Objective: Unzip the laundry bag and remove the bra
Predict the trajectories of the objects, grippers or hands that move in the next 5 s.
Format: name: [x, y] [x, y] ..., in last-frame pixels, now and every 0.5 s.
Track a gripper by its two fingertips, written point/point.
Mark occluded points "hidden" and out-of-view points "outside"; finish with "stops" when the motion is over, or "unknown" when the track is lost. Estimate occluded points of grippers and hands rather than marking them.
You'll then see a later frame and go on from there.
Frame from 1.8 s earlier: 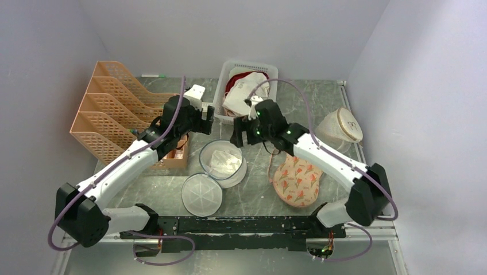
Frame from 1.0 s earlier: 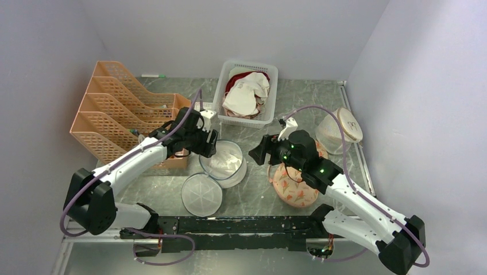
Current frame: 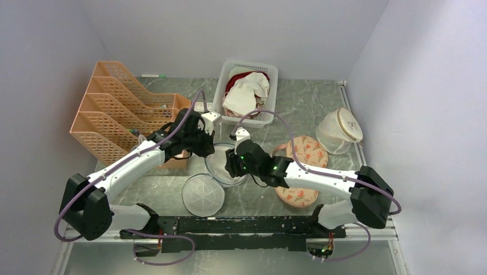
white bra: [225, 164] [226, 165] [226, 165] [227, 166] [228, 166] [230, 165] [232, 162] [235, 153] [244, 139] [265, 122] [267, 106]
robot's right gripper: [226, 166]/[233, 163] [227, 164]/[233, 160] [220, 157]/[231, 153] [224, 152]/[227, 151] [231, 155]/[231, 155] [227, 153]/[227, 153] [230, 143]/[231, 143] [239, 126]/[240, 125] [253, 110]/[254, 110] [277, 86]/[277, 86] [266, 64]/[267, 64]

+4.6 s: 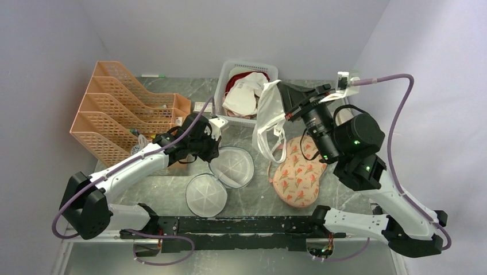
white bra: [269, 118] [266, 104] [263, 89] [255, 98] [249, 97] stops
robot's left gripper: [219, 155]/[219, 155] [219, 155]/[219, 155] [219, 156]/[219, 156] [218, 155]/[219, 155] [218, 155]/[218, 155] [217, 155]/[219, 156] [208, 146]/[224, 158] [192, 91]/[216, 99] [165, 92]/[192, 94] [151, 90]/[179, 90] [147, 91]/[175, 90]
robot's right gripper: [279, 81]/[280, 81] [269, 59]/[270, 59] [272, 55]/[273, 55] [252, 83]/[252, 83] [249, 97]/[250, 97] [247, 100]/[254, 102] [258, 114]/[275, 115] [258, 154]/[276, 150] [237, 144]/[256, 131] [224, 150]/[235, 135] [228, 145]/[230, 142]

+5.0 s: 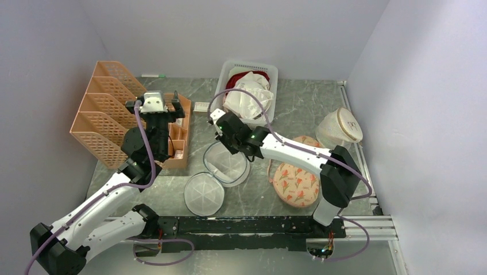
white mesh laundry bag with gray trim: [216, 178] [232, 171] [235, 168] [237, 167] [237, 167] [237, 167] [237, 167] [235, 168] [226, 171] [221, 170] [230, 167]
robot's right gripper: [229, 144]/[231, 143] [251, 141]/[251, 141] [252, 139]/[256, 138] [231, 159]/[249, 143] [228, 203]/[229, 183] [205, 198]/[208, 188] [202, 194]/[206, 187] [204, 192]/[205, 191] [184, 186]/[185, 186] [196, 171]/[196, 171] [225, 155]/[226, 155]

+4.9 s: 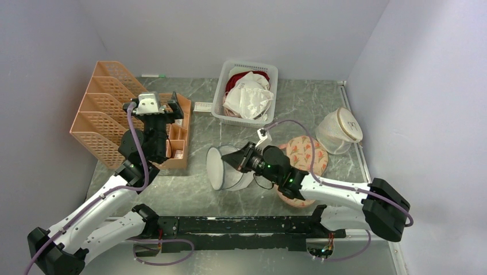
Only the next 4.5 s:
robot's left gripper: [146, 93]/[174, 91] [148, 93]/[176, 92] [152, 94]/[179, 93] [154, 95]/[181, 94] [155, 94]/[182, 94] [156, 94]/[183, 94] [157, 94]/[184, 94] [158, 91]/[185, 92] [127, 89]/[157, 95] [127, 90]/[157, 96]
robot's right gripper: [223, 156]/[223, 156] [247, 151]/[247, 151] [254, 162]/[255, 163] [254, 164]/[254, 164] [243, 147]/[253, 144] [227, 178]/[233, 175] [227, 166]/[237, 160] [271, 123]/[294, 118] [331, 115]/[361, 108] [326, 107]/[357, 105]

